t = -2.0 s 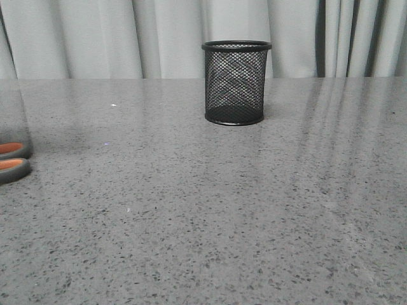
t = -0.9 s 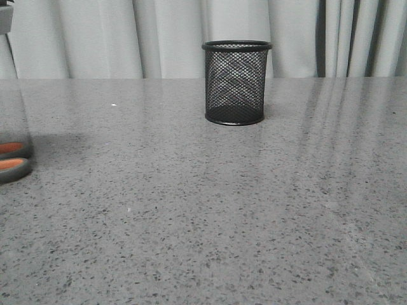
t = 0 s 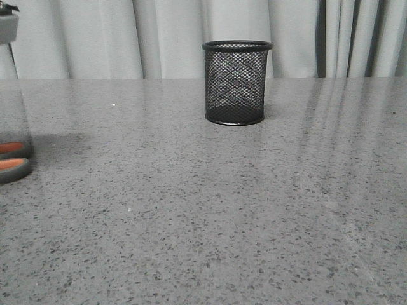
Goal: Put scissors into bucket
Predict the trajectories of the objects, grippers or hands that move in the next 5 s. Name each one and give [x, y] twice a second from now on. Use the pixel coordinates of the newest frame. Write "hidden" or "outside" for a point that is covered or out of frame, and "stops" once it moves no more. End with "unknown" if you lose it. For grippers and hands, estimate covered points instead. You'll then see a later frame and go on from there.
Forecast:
grey and orange scissors: [9, 163] [9, 163] [16, 122] [23, 81] hidden hidden hidden hidden hidden hidden [223, 1]

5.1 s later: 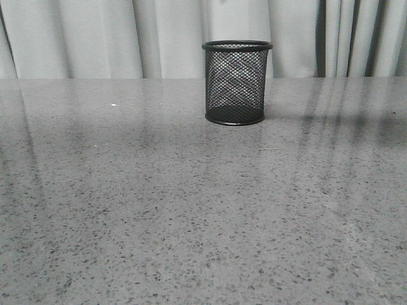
grey and orange scissors: [223, 1] [281, 11] [271, 25] [259, 20] [264, 32] [262, 40] stops

